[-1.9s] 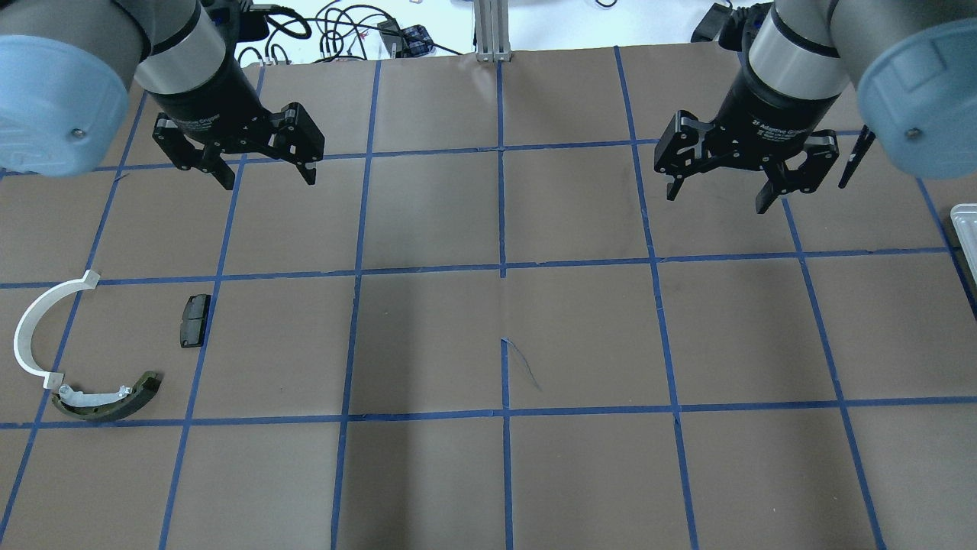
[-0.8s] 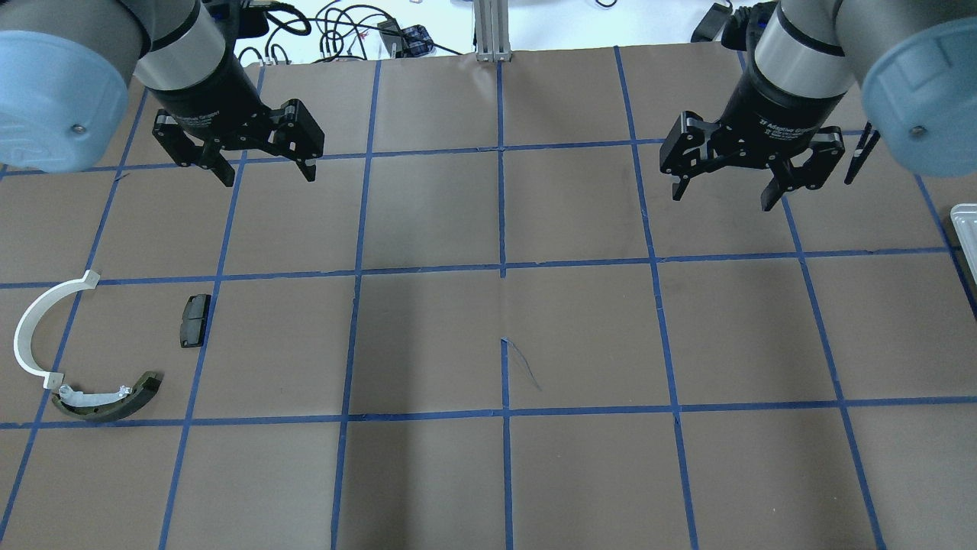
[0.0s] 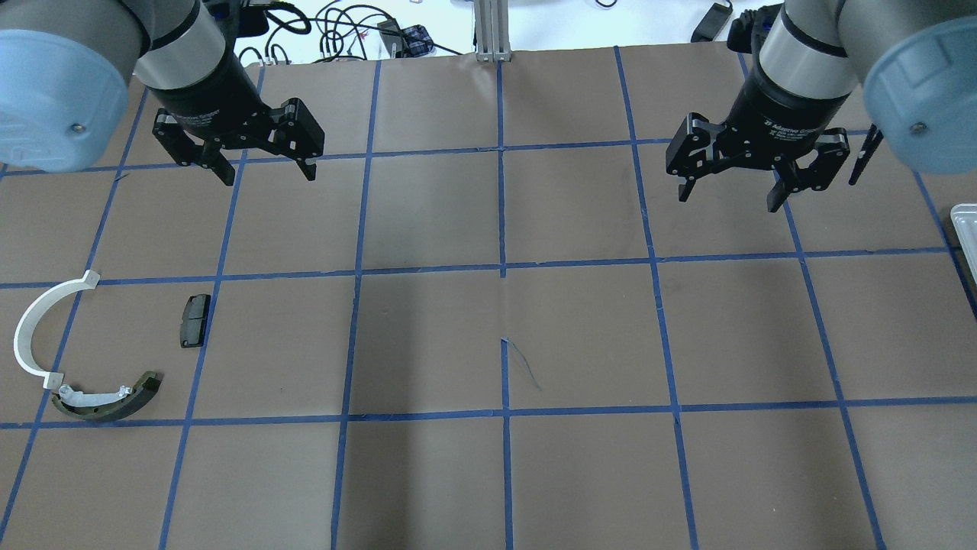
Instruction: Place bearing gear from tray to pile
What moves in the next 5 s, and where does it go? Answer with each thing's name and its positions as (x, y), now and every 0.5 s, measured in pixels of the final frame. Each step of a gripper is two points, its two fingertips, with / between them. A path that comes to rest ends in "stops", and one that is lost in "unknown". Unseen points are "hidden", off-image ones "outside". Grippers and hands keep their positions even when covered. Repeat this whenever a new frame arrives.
robot's right gripper: (685, 196)/(767, 206) (717, 190)/(798, 201) (853, 188)/(929, 192) (963, 205)/outside outside outside outside outside outside outside outside

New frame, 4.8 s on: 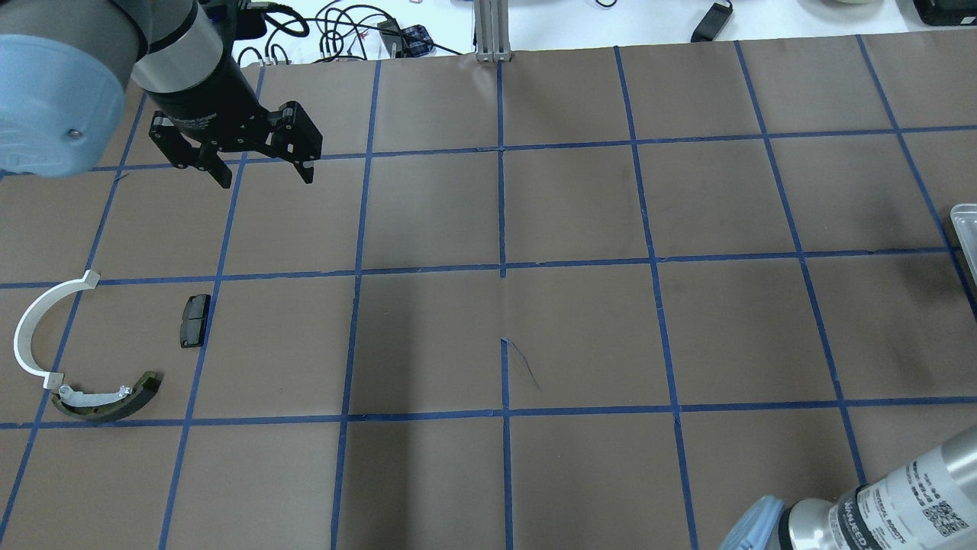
small black bearing gear: hidden hidden hidden hidden (652, 228) (575, 255) (513, 296) (482, 319) stops
robot's right gripper: outside outside outside (901, 212)/(916, 208) (704, 214)/(719, 215) (565, 256)/(580, 259) (495, 305)/(509, 308) (476, 318)/(491, 321) (495, 261)/(547, 276) (649, 217)/(709, 226) (828, 227)/(890, 224)

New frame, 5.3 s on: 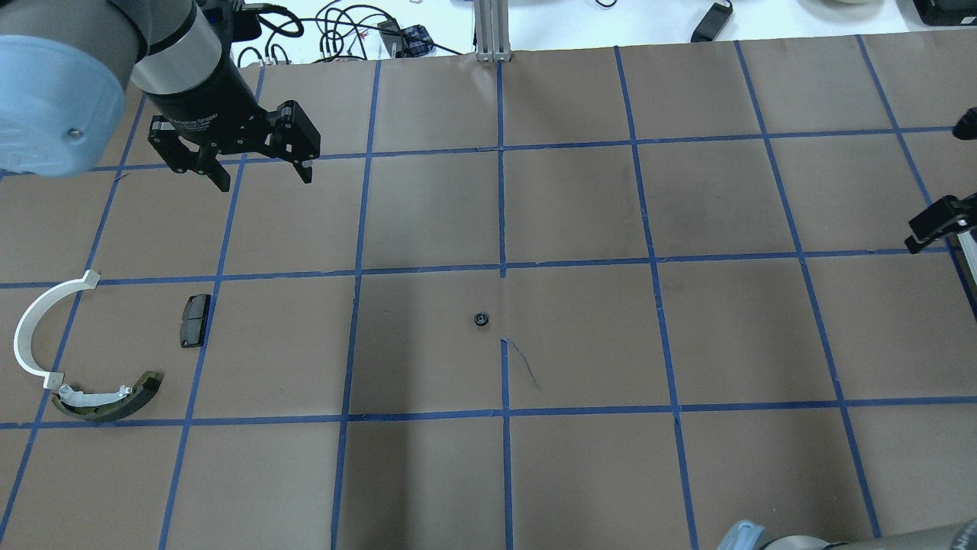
small black bearing gear: (481, 319) (481, 319) (481, 319) (481, 319) (481, 319) (481, 319) (479, 317) (475, 313) (464, 308) (337, 301) (217, 297)
robot's left gripper: (231, 185)/(306, 177) (248, 203)/(321, 194) (350, 263)/(414, 254) (426, 302)/(482, 295) (447, 322)/(501, 317) (452, 322)/(506, 317) (455, 324)/(505, 320) (472, 324)/(487, 323) (458, 308)/(473, 307) (356, 279)/(371, 278) (210, 301)/(224, 302)
robot's right gripper: (917, 246)/outside outside outside outside outside outside outside outside outside (882, 213)/(900, 215) (693, 205)/(710, 209)

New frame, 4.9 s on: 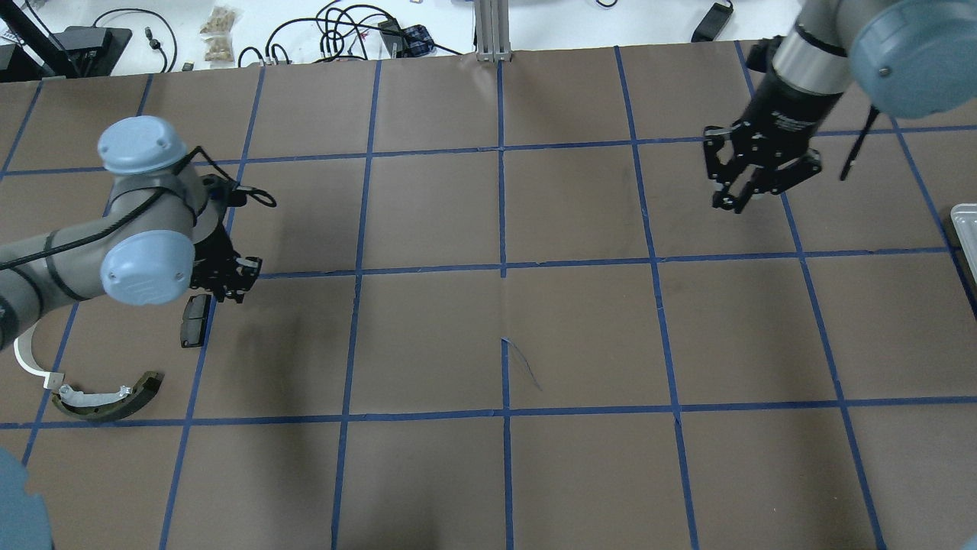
small black bearing gear: (229, 295) (145, 310) (154, 321) (156, 322) (156, 322) (156, 322) hidden hidden hidden hidden hidden
small black bearing gear: (727, 202) (575, 228) (496, 261) (478, 282) (479, 303) stops
robot's left gripper: (228, 297)/(242, 297) (138, 314)/(153, 315) (121, 318)/(149, 320) (111, 307)/(166, 310) (159, 287)/(215, 286) (222, 277)/(279, 271) (296, 267)/(353, 261) (404, 288)/(460, 283) (445, 304)/(500, 300) (450, 311)/(503, 307) (458, 315)/(497, 313)
robot's right gripper: (720, 204)/(738, 208) (566, 229)/(582, 234) (491, 262)/(505, 267) (474, 283)/(487, 289) (476, 304)/(489, 310) (475, 275)/(521, 295) (562, 222)/(623, 237) (632, 200)/(700, 202) (660, 171)/(738, 173) (666, 177)/(745, 175) (677, 197)/(756, 193)

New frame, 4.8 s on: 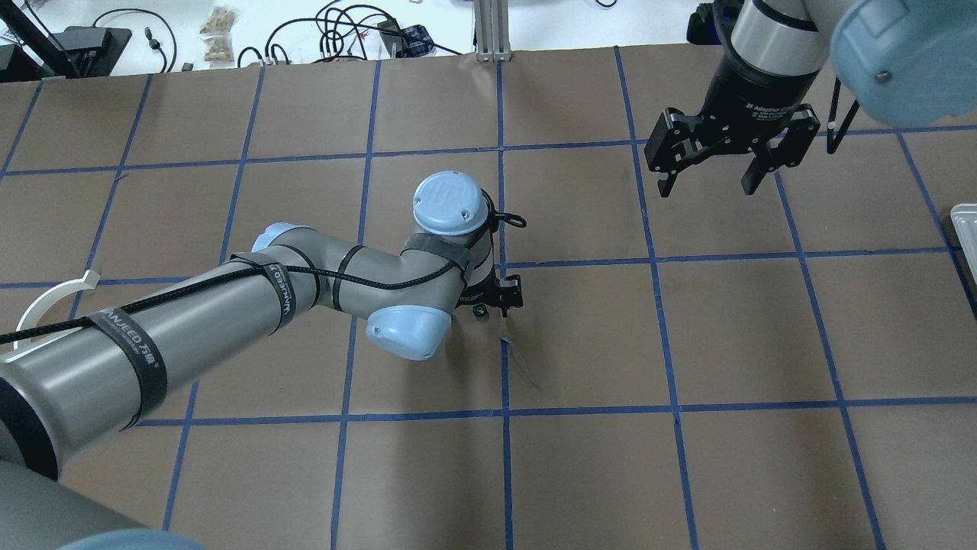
small black bearing gear: (479, 310) (478, 310) (461, 291) (360, 273) (252, 283) (148, 303) (130, 316) (134, 327) stops
robot's left gripper: (452, 314)/(502, 311) (469, 315)/(488, 314) (461, 295)/(475, 294) (358, 272)/(373, 272) (237, 289)/(251, 290) (134, 309)/(148, 310) (117, 319)/(130, 320) (92, 321)/(133, 326) (88, 290)/(143, 295) (146, 235)/(217, 228) (206, 205)/(285, 201)
robot's right gripper: (666, 191)/(744, 189) (689, 205)/(770, 199) (687, 207)/(768, 202) (686, 206)/(767, 201) (685, 199)/(766, 194) (686, 197)/(768, 192) (684, 198)/(765, 194) (679, 195)/(760, 192) (679, 195)/(762, 195) (686, 197)/(769, 197) (688, 198)/(772, 197)

